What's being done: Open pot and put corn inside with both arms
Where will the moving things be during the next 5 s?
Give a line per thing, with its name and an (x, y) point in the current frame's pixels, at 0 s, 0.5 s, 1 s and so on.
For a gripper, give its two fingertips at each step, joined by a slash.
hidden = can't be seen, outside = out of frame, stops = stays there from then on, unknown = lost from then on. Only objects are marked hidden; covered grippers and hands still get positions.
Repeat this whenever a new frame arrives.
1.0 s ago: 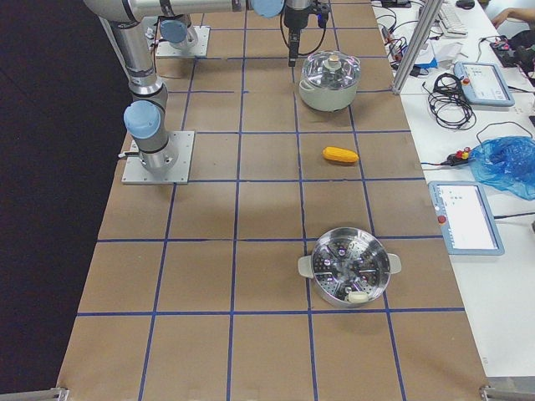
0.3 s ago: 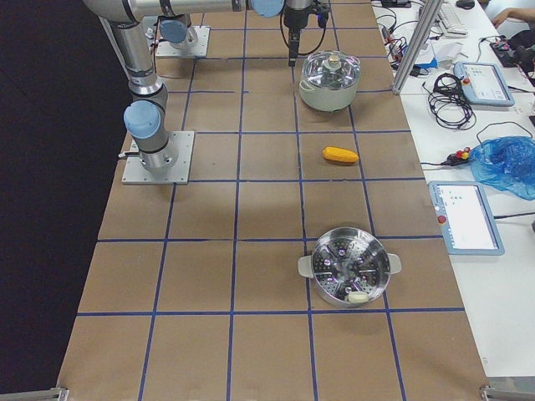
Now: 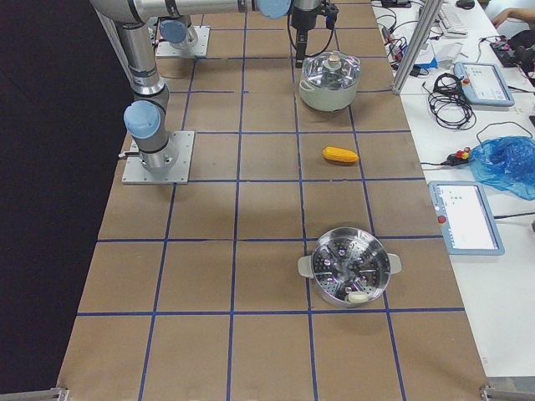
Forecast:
yellow corn cob: (340, 155) (340, 155) (340, 155) (340, 155) (340, 153) (342, 146) (343, 139) (344, 114) (345, 77) (341, 75) (336, 78)
right gripper: (298, 68)/(299, 62) (317, 97)/(318, 90) (335, 127)/(336, 119) (342, 149)/(343, 139) (344, 161)/(344, 150) (345, 154)/(345, 143) (346, 146)/(346, 136) (347, 120)/(347, 112) (348, 83)/(348, 75) (345, 80)/(345, 73) (340, 84)/(340, 76)
left gripper: outside outside (330, 22)/(329, 16) (333, 39)/(330, 32) (336, 58)/(332, 51) (334, 54)/(331, 48) (332, 51)/(330, 45) outside outside outside outside

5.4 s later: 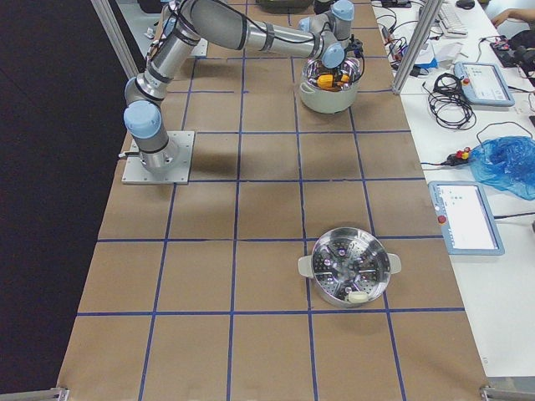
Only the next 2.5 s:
right gripper: (337, 86)/(337, 79) (331, 79)/(331, 72) (326, 72)/(326, 65) (320, 70)/(320, 63) (314, 72)/(314, 64) (310, 73)/(310, 65)

